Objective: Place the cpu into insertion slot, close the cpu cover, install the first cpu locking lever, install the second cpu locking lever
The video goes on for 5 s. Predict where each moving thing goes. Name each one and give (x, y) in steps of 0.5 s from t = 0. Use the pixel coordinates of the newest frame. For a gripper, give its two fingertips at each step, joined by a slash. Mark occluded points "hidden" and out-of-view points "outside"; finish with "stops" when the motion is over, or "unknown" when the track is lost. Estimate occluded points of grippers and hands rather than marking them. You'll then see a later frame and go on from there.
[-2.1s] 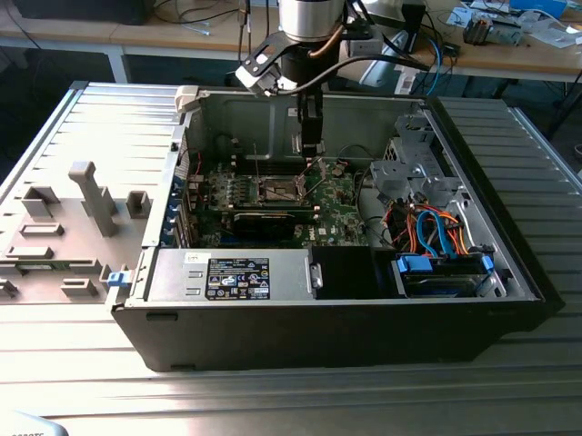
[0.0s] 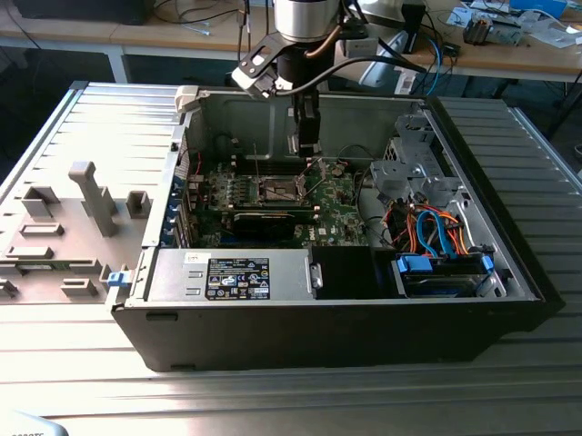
silver square CPU: (303, 145) (300, 147) (298, 148) (296, 149) (294, 150) (294, 151) (293, 153) (292, 155) (292, 156) stops
gripper: (305, 156)/(303, 138) (305, 156)/(302, 138) (304, 156)/(302, 138) (303, 157)/(300, 139) (297, 161)/(294, 143) (296, 162)/(293, 144) (296, 163)/(293, 146) (295, 165)/(292, 147) (295, 166)/(292, 148) (294, 168)/(291, 151) (293, 170)/(290, 153)

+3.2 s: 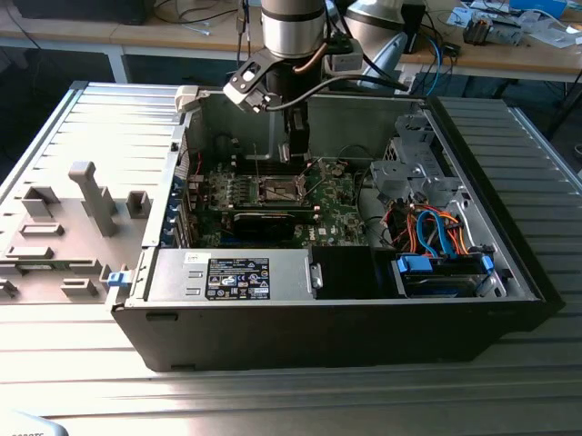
silver square CPU: (293, 154) (292, 155) (291, 157) (291, 159) (290, 161) (289, 162) (288, 164) (286, 165) (286, 167) stops
gripper: (296, 164)/(293, 146) (295, 165)/(292, 148) (294, 167)/(292, 149) (293, 169)/(291, 152) (292, 171)/(290, 153) (291, 172)/(289, 154) (290, 174)/(287, 156) (289, 175)/(286, 158) (288, 177)/(285, 160) stops

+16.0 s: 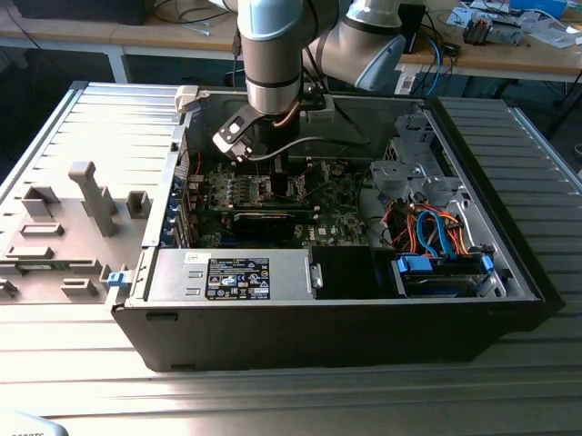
gripper: (280, 198)/(278, 178) (280, 195)/(278, 175) (281, 192)/(279, 175) (285, 183)/(284, 180) (285, 176)/(285, 176) (286, 172)/(286, 172) (286, 172)/(286, 172) (286, 171)/(286, 171) (286, 169)/(286, 169) (287, 165)/(287, 165) (287, 163)/(287, 163)

